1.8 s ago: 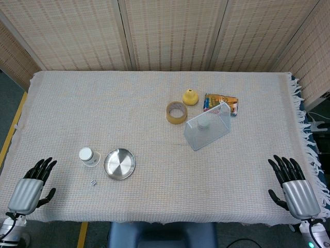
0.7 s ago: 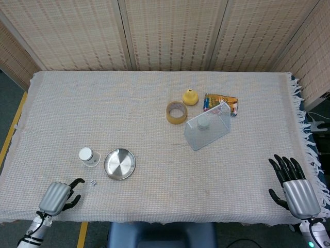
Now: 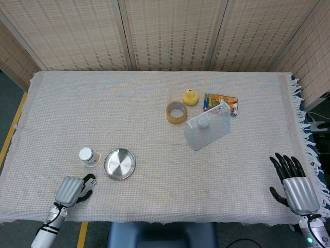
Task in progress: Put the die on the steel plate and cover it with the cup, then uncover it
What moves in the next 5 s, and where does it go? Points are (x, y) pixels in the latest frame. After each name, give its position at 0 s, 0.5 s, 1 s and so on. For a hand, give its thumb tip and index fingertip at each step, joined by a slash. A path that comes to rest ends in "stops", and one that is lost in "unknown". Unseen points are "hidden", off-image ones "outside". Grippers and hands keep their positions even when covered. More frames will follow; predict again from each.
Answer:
small white die: (93, 182) (93, 182) (93, 182) (93, 183) (98, 178) (113, 169) (121, 165) stops
left robot hand: (91, 191)/(95, 179) (92, 188)/(95, 177) (94, 186)/(95, 180) (93, 186)/(94, 180) (98, 181)/(99, 176) (113, 172)/(114, 166) (120, 168)/(122, 158) (103, 166)/(107, 148) (85, 166)/(90, 144) (82, 165)/(87, 145) (85, 162)/(89, 146)

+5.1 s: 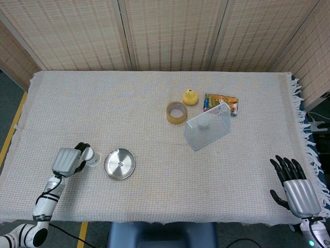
white paper cup: (91, 157) (93, 157) (98, 156) (117, 162) (115, 160) (113, 158) (118, 165) (110, 157) (115, 166) stops
left robot hand: (85, 161)/(90, 146) (87, 161)/(91, 146) (91, 161)/(94, 145) (110, 167)/(115, 151) (108, 165)/(114, 149) (107, 163)/(112, 148) (112, 169)/(117, 154) (104, 162)/(109, 147) (109, 170)/(114, 154) stops

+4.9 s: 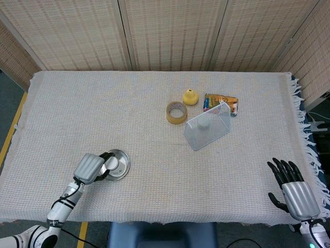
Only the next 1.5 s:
white paper cup: (114, 166) (110, 161) (93, 163) (80, 165)
left robot hand: (109, 170)/(114, 155) (104, 165)/(109, 150) (87, 168)/(91, 152) (74, 169)/(77, 154)

